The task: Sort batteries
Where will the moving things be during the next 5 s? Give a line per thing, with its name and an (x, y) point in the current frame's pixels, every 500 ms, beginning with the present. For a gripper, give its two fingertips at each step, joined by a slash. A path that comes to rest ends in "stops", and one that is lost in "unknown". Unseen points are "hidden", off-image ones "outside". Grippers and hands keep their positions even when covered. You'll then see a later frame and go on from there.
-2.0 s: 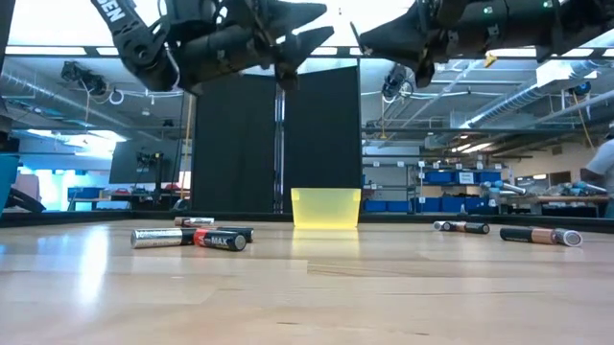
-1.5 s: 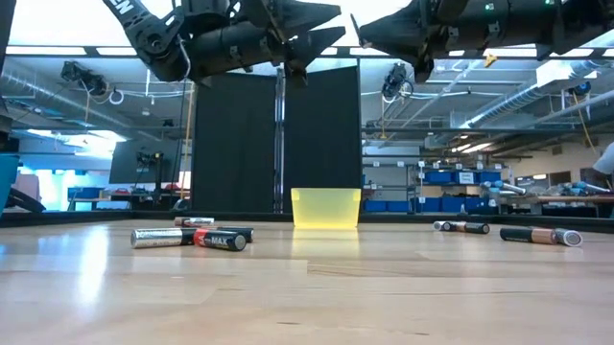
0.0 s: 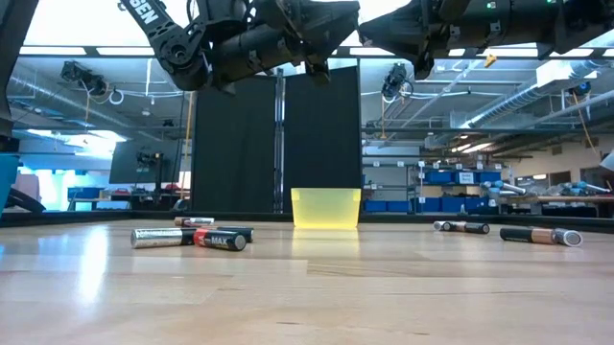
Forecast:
slim dark battery: (358, 26) (358, 26) (358, 24) (358, 13) (365, 11) (367, 17) hidden hidden hidden hidden hidden
robot's left gripper: (362, 14)/(358, 3) (363, 15)/outside (362, 14)/outside outside (373, 1)/outside (369, 3)/outside outside (196, 40)/(189, 32) outside outside outside
robot's right gripper: (360, 34)/(360, 39) (360, 34)/(360, 39) (360, 33)/(360, 38) (360, 20)/(360, 24) (361, 19)/(360, 23) (360, 28)/(361, 36) (362, 71)/(365, 78) (371, 112)/(372, 112) (375, 121)/(375, 121) stops

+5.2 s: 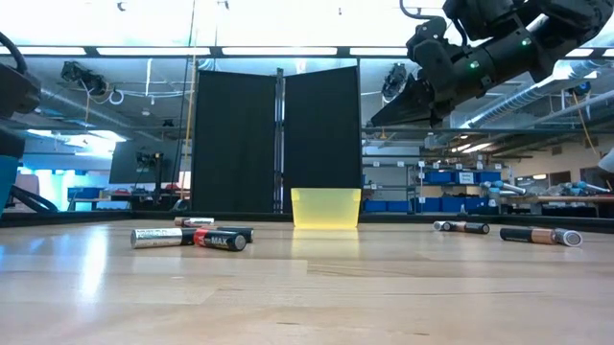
black and copper battery: (227, 234) (227, 234) (227, 234) (227, 234) (227, 234) (227, 234) (227, 234) (227, 234) (227, 234) (224, 234) (279, 113)
robot's left gripper: outside outside outside outside (3, 110)/(2, 109) (153, 91)/(152, 91) (190, 62)/(189, 61) (200, 60)/(200, 59) (209, 61)/(208, 60) (215, 61)/(214, 61) (243, 47)/(243, 46)
robot's right gripper: (373, 123)/(373, 123) (373, 123)/(373, 124) (372, 121)/(373, 123) (370, 117)/(372, 120) (368, 112)/(369, 115) (334, 126)/(334, 127) (259, 157)/(263, 164) (246, 210)/(254, 213) (229, 239)/(238, 241) (240, 238)/(243, 238) (294, 111)/(295, 115)

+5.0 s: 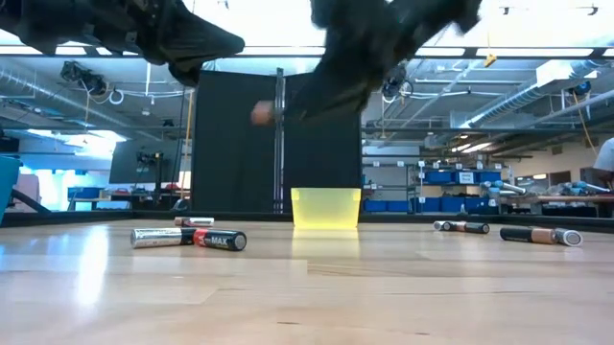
black and copper battery: (279, 113) (465, 49) hidden hidden hidden hidden hidden hidden hidden hidden hidden
robot's left gripper: (243, 47)/(243, 46) (256, 48)/(256, 48) (259, 57)/(259, 56) (262, 64)/(262, 64) (261, 68)/(261, 68) (259, 73)/(259, 73) (257, 81)/(257, 80) (254, 91)/(254, 91) (249, 104)/(249, 104) stops
robot's right gripper: (294, 111)/(295, 115) (488, 45)/(487, 54) outside outside outside outside outside (536, 137)/(522, 139) (532, 192)/(498, 191) (556, 215)/(520, 215) (556, 239)/(523, 237)

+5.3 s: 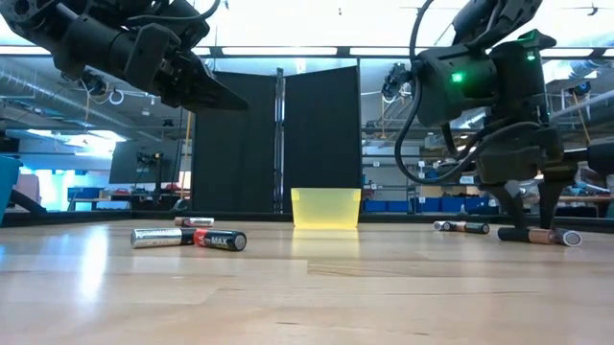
red-tipped battery: (535, 233) (529, 223) (523, 214) (452, 162) (367, 133) (332, 162) (322, 189) hidden hidden hidden hidden
black and copper battery: (527, 236) (505, 237) (484, 238) (467, 239) (463, 239) (469, 238) (475, 238) stops
robot's left gripper: (247, 108)/(247, 108) (247, 108)/(247, 108) (248, 108)/(247, 107) (259, 100)/(259, 100) (282, 97)/(282, 97) (283, 109)/(283, 108) (282, 110)/(282, 109) (282, 109)/(282, 109) (282, 109)/(282, 109) (281, 113)/(281, 113) (278, 101)/(278, 101)
robot's right gripper: (548, 242)/(528, 241) (543, 238)/(529, 237) (543, 226)/(530, 225) (471, 174)/(464, 171) (375, 144)/(375, 143) (337, 167)/(337, 166) (333, 203)/(332, 202) (336, 209)/(336, 208) (341, 220)/(340, 219) (340, 219)/(338, 217) (334, 178)/(333, 177)

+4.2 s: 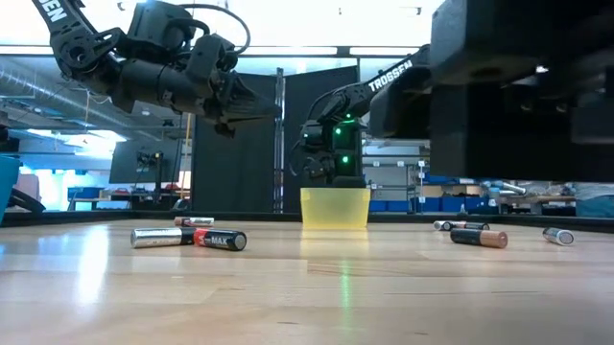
black and copper battery: (189, 221) (189, 221) (189, 221) (189, 221) (189, 221) (189, 221) (189, 221) (189, 221) (192, 221) (209, 200) (258, 123)
robot's left gripper: (281, 113)/(281, 112) (281, 113)/(281, 113) (262, 114)/(262, 114) (223, 155)/(223, 155) (208, 172)/(208, 172) (188, 206)/(190, 206) (185, 217)/(187, 217) (185, 227)/(187, 228) (184, 228)/(185, 228) (205, 203)/(207, 203) (258, 129)/(258, 126)
robot's right gripper: (340, 221)/(339, 219) (332, 209)/(330, 206) (329, 157)/(329, 157) (304, 154)/(304, 154) (336, 156)/(336, 156) (355, 146)/(355, 147) (353, 145)/(353, 145) (353, 145)/(353, 145) (353, 146)/(353, 146) (360, 156)/(361, 156) (368, 138)/(368, 139)

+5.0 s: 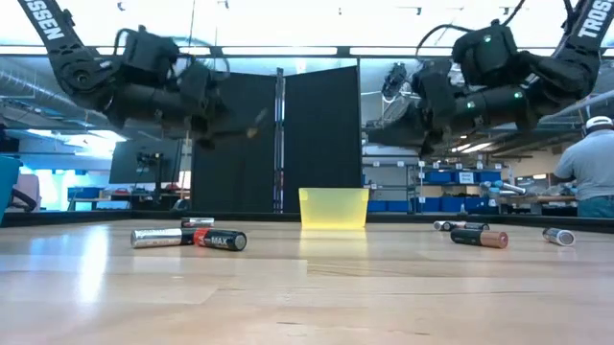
black and copper battery: (258, 123) (306, 88) (329, 75) (347, 68) (366, 72) (371, 64) (366, 60) (441, 56) hidden hidden hidden
robot's left gripper: (258, 129)/(258, 126) (304, 86)/(304, 83) (339, 90)/(339, 87) (346, 79)/(346, 76) (364, 73)/(364, 69) (372, 70)/(372, 66) (371, 97)/(373, 89) (349, 101)/(351, 96) (309, 91)/(309, 85) (292, 85)/(292, 80) (292, 86)/(292, 81)
robot's right gripper: (368, 138)/(368, 139) (359, 105)/(359, 108) (358, 95)/(359, 106) (361, 57)/(358, 72) (363, 48)/(359, 61) (362, 50)/(361, 55) (354, 50)/(354, 55) (415, 66)/(417, 73) (599, 87)/(610, 94) outside outside

